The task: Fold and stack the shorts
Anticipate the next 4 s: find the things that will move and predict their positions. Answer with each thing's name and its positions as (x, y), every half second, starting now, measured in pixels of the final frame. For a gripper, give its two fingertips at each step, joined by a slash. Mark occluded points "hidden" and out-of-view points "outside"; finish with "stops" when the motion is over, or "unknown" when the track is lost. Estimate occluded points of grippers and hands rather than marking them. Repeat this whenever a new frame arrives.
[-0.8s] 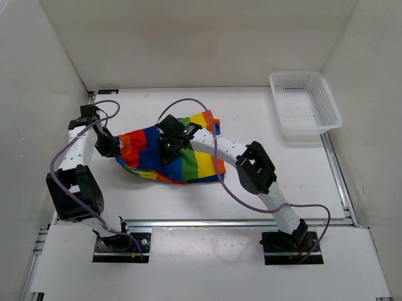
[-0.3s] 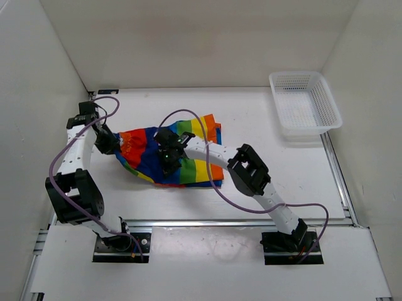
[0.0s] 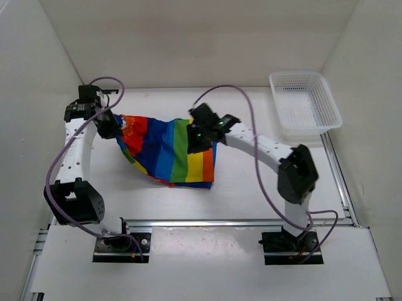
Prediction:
rainbow striped shorts: (171, 150) (175, 149) (181, 155) (184, 156) (184, 155) (184, 154) (182, 155) (184, 154) (185, 152)
robot's left gripper: (121, 135)/(121, 134) (146, 122)/(147, 121) (189, 137)/(190, 137) (198, 142)/(199, 142) (194, 149)/(206, 150) (177, 128)/(178, 128) (173, 159)/(173, 159) (165, 143)/(178, 140) (133, 126)/(154, 120)
robot's right gripper: (188, 153)/(193, 152) (204, 163)/(210, 164) (203, 162)/(203, 162) (207, 160)/(218, 162) (251, 148)/(265, 155) (252, 145)/(253, 145) (202, 145)/(202, 145) (204, 136)/(219, 137) (257, 130)/(281, 136)

